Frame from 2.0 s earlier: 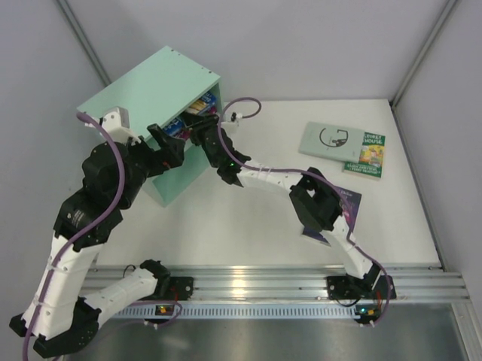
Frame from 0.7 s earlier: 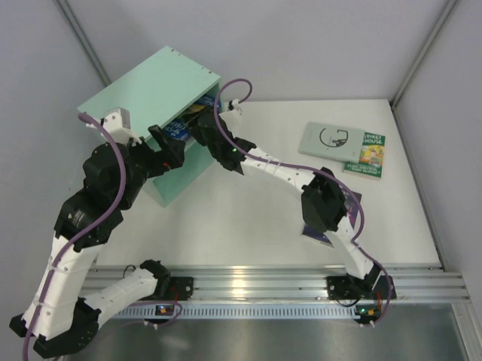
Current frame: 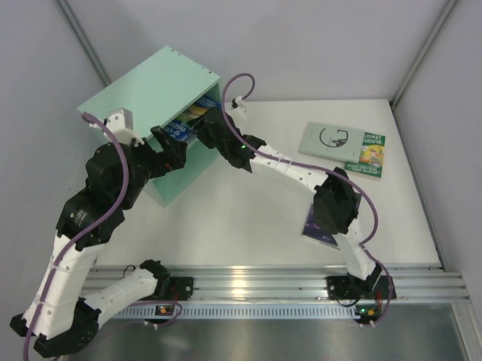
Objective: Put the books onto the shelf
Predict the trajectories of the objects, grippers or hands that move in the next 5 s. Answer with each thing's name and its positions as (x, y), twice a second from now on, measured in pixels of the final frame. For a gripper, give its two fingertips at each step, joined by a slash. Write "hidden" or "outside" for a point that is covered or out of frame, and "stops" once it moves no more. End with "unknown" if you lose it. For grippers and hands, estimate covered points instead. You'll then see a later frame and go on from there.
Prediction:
robot's left gripper: (155, 151)/(184, 142) (156, 151)/(185, 143) (157, 152)/(186, 144) (158, 152)/(187, 144) (156, 151)/(186, 144) (161, 144)/(186, 144) (179, 156)/(199, 159) (178, 155)/(193, 157) (178, 146)/(184, 147) (173, 141)/(178, 142) (173, 140)/(178, 141)
robot's right gripper: (190, 123)/(197, 130) (193, 125)/(197, 129) (192, 124)/(195, 128) (194, 126)/(196, 129) (192, 123)/(196, 129) (207, 125)/(214, 133) (272, 130)/(278, 137) (308, 138)/(312, 145) (310, 144)/(315, 151) stops

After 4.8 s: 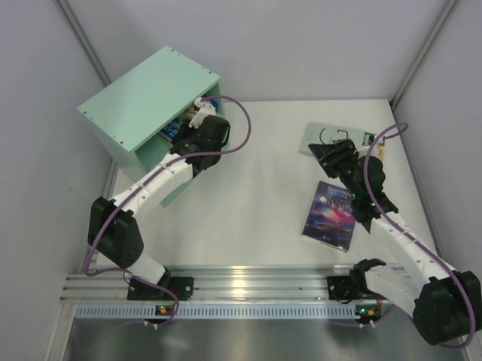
robot's left gripper: (173, 141)/(178, 141) (173, 139)/(179, 140) (200, 131)/(202, 132) (209, 120)/(209, 120) (207, 115)/(207, 115) (206, 115)/(206, 115) (200, 125)/(200, 125) (192, 131)/(192, 131) (198, 125)/(198, 125) (210, 125)/(211, 125) (240, 148)/(266, 158)
robot's right gripper: (311, 145)/(316, 152) (310, 146)/(315, 153) (309, 147)/(314, 154) (312, 147)/(317, 154) (315, 143)/(320, 150) (316, 143)/(321, 150) (317, 143)/(322, 150) (318, 144)/(323, 151) (322, 144)/(327, 151) (323, 144)/(330, 152) (350, 153)/(369, 169)

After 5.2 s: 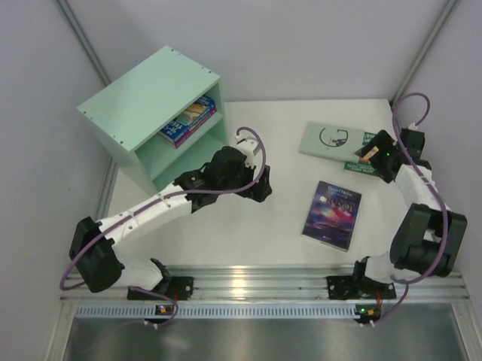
pale grey-green book: (331, 142) (331, 142) (331, 142) (331, 142) (339, 145) (318, 146) (276, 158) (231, 163) (208, 159) (204, 158) (196, 160)
robot's left gripper: (248, 181)/(270, 190) (240, 185)/(263, 191) (231, 179)/(255, 185) (218, 166)/(243, 171) (204, 152)/(232, 157) (187, 137)/(218, 142) (187, 125)/(220, 129) (184, 131)/(218, 136) (170, 133)/(205, 137) (169, 139)/(204, 144) (169, 138)/(203, 143)
robot's right gripper: (356, 153)/(374, 171) (330, 151)/(339, 170) (330, 149)/(330, 170) (331, 146)/(328, 160) (340, 157)/(340, 158) (330, 146)/(329, 148) (285, 168)/(285, 170) (244, 167)/(244, 169) (214, 170)/(215, 172) (210, 172)/(211, 173) (200, 174)/(201, 176)

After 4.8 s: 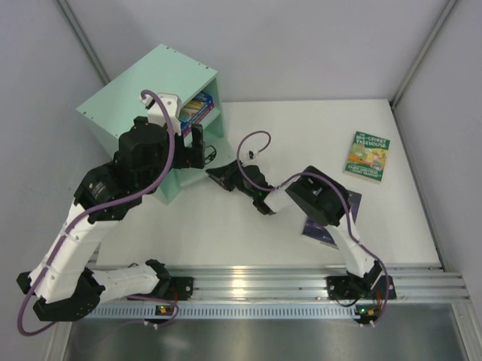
pale grey-green book: (202, 158) (184, 165) (187, 158) (189, 152) stops
robot's right gripper: (207, 172)/(207, 173) (194, 179)/(195, 181) (206, 162)/(207, 163) (204, 155)/(205, 157) (203, 153)/(204, 155) (204, 153)/(206, 157) (209, 146)/(213, 155) (217, 149)/(220, 153) (212, 151)/(214, 155) (210, 148)/(213, 152) (208, 145)/(210, 148)

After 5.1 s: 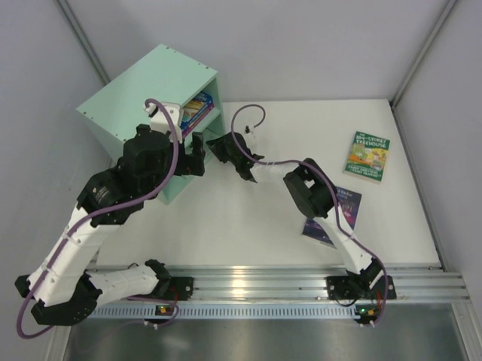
dark purple book: (332, 216) (332, 216) (332, 216) (332, 216) (332, 216) (332, 216) (332, 216) (332, 216) (332, 216) (328, 216) (317, 218)
robot's left gripper: (169, 146)/(203, 152) (175, 148)/(197, 153) (220, 165)/(220, 165) (209, 174)/(209, 174) (195, 173)/(195, 173) (193, 176)/(193, 176) (192, 175)/(192, 175) (192, 173)/(192, 173) (205, 169)/(206, 170) (239, 156)/(262, 165) (252, 199)/(271, 204)
robot's right gripper: (207, 144)/(210, 147) (215, 156)/(217, 159) (274, 144)/(277, 146) (326, 160)/(328, 162) (329, 165)/(331, 167) (331, 164)/(332, 166) (332, 165)/(333, 167) (332, 165)/(333, 167) (333, 165)/(337, 170) (351, 176)/(369, 193) (343, 193)/(358, 210)

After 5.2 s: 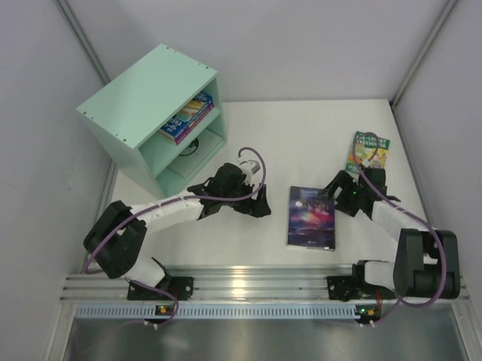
dark purple book: (312, 218) (283, 222) (281, 220) (278, 216) (274, 211) (273, 209) (271, 207) (269, 206) stops
robot's left gripper: (252, 205)/(270, 211) (235, 201)/(255, 205) (243, 207)/(258, 211) (246, 229)/(253, 230) (257, 194)/(272, 195) (254, 209)/(261, 210) (258, 209)/(258, 209) (253, 205)/(261, 204) (244, 204)/(246, 204) (245, 204)/(245, 204) (246, 201)/(246, 201)
robot's right gripper: (318, 194)/(334, 206) (279, 179)/(298, 186) (301, 216)/(318, 229) (291, 188)/(309, 195) (295, 171)/(313, 180) (283, 213)/(300, 222) (275, 205)/(292, 215) (275, 206)/(291, 216) (272, 201)/(291, 211) (269, 204)/(286, 211) (270, 205)/(285, 211)

